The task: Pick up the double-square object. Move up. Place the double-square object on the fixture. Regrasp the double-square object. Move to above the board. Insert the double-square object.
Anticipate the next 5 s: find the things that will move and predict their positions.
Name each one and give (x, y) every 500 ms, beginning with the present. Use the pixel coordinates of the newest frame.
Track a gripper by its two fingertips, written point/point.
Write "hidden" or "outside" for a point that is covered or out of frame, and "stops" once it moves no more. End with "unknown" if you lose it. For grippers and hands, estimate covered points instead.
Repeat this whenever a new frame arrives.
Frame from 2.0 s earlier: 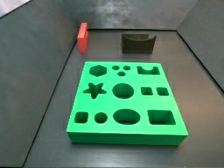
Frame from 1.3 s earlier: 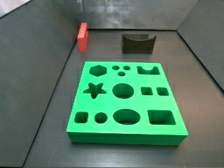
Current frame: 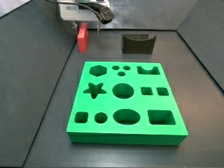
red double-square object: (83, 37) (85, 38) (85, 38) (85, 32) (85, 27) (84, 22) (83, 10) (81, 2) (83, 0) (90, 0) (98, 0)
gripper: (97, 35)/(80, 35) (92, 37)/(84, 37) (92, 37)/(84, 37) (93, 38)/(85, 38) (92, 30)/(84, 30) (92, 23)/(84, 23) (92, 13)/(83, 13) (90, 2)/(81, 2) outside outside outside

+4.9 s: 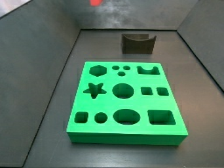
red double-square object: (96, 0) (106, 0) (115, 0) (123, 0) (130, 0) (137, 0) (141, 2) (140, 16) (141, 25) (140, 29) (139, 30)
gripper: outside outside (122, 1)/(112, 1) (129, 2)/(119, 1) (137, 2)/(126, 2) (143, 2)/(132, 2) (143, 14)/(133, 14) (142, 31)/(133, 31) (142, 41)/(133, 40) (148, 39)/(129, 38) (151, 25)/(130, 25)

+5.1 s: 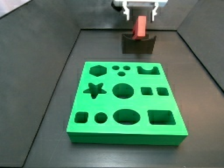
gripper: (152, 22)/(131, 22) (158, 9)/(135, 7) outside outside outside outside outside outside (159, 4)/(133, 3) (155, 23)/(132, 23) (148, 35)/(135, 35)

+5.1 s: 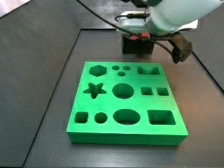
red double-square object: (141, 30) (143, 17) (141, 6) (140, 0) hidden hidden (114, 1) (111, 4) (117, 9) (137, 17) (148, 21)
gripper: (147, 34)/(137, 34) (150, 19)/(140, 19) outside outside outside outside outside outside outside outside outside

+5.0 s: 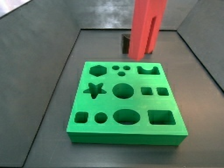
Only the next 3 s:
red double-square object: (148, 21) (154, 24) (164, 28) (172, 39) (170, 52) (170, 61) (160, 65)
green board with shaped holes: (126, 101) (126, 101) (126, 101) (126, 101) (126, 101) (125, 100) (121, 100)
gripper: outside (163, 0)/outside (168, 6)/(156, 1) (172, 30)/(166, 23) (165, 44)/(161, 37) (171, 53)/(165, 45) (155, 65)/(152, 56)

